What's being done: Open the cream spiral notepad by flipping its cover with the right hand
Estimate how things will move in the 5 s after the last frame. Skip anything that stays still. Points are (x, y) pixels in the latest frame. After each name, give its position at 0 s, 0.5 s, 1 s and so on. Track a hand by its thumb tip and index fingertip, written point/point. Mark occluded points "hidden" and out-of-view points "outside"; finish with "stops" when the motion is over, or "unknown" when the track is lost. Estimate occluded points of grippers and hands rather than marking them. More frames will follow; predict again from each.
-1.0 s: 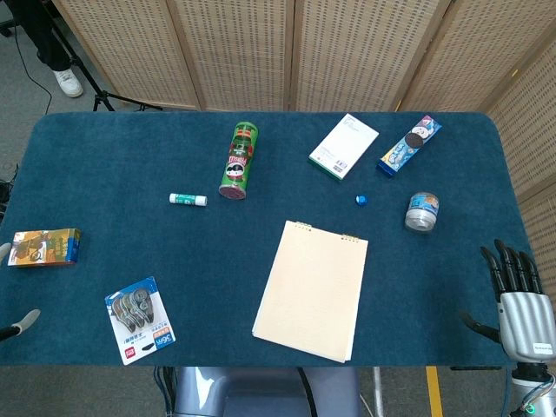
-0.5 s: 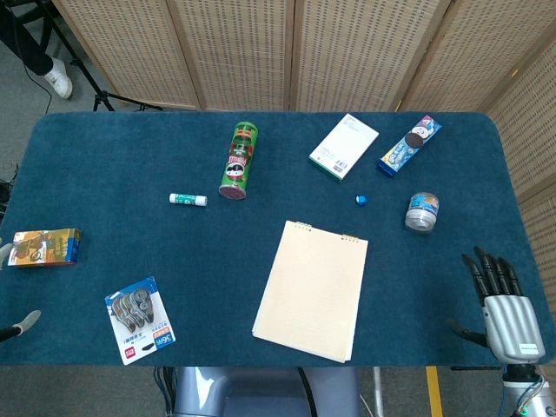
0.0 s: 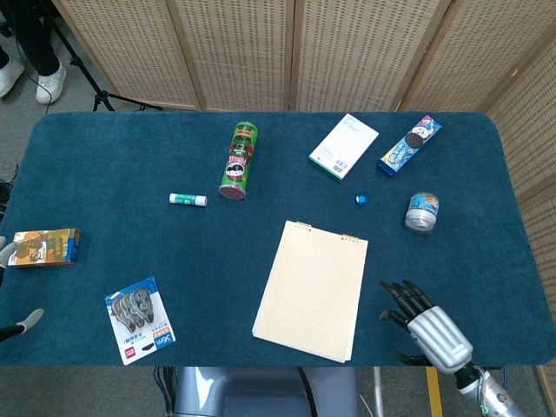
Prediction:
cream spiral notepad: (314, 288) (314, 288) (314, 288) (314, 288) (313, 288) (310, 284) (307, 275) (305, 272) (304, 273) (305, 280) (305, 295)
right robot hand: (397, 354)/(381, 318) (373, 352)/(360, 333) (366, 357)/(354, 340) (358, 362)/(347, 345) (349, 358)/(337, 343) (343, 350)/(330, 336) (336, 338)/(323, 324) (327, 327)/(313, 312) (320, 323)/(308, 309) (318, 326)/(308, 318) (322, 341)/(312, 335)

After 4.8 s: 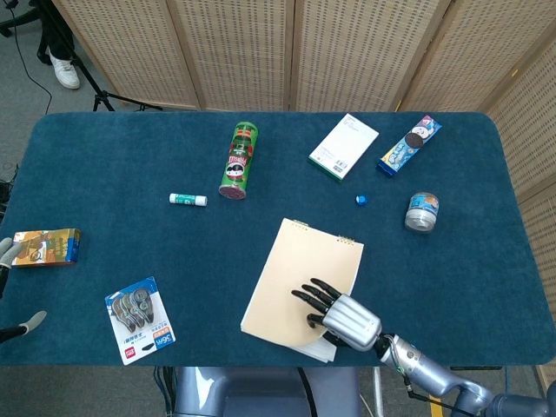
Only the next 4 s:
cream spiral notepad: (305, 288) (306, 307) (308, 322) (308, 314) (309, 295) (313, 266) (316, 253) (313, 259) (313, 259)
right robot hand: (321, 333)/(311, 327) (325, 354)/(312, 347) (326, 364)/(312, 358) (319, 321)/(311, 316) (338, 253)/(334, 242) (365, 196)/(374, 183) (369, 189)/(387, 161) (360, 208)/(385, 158) (374, 215)/(391, 156)

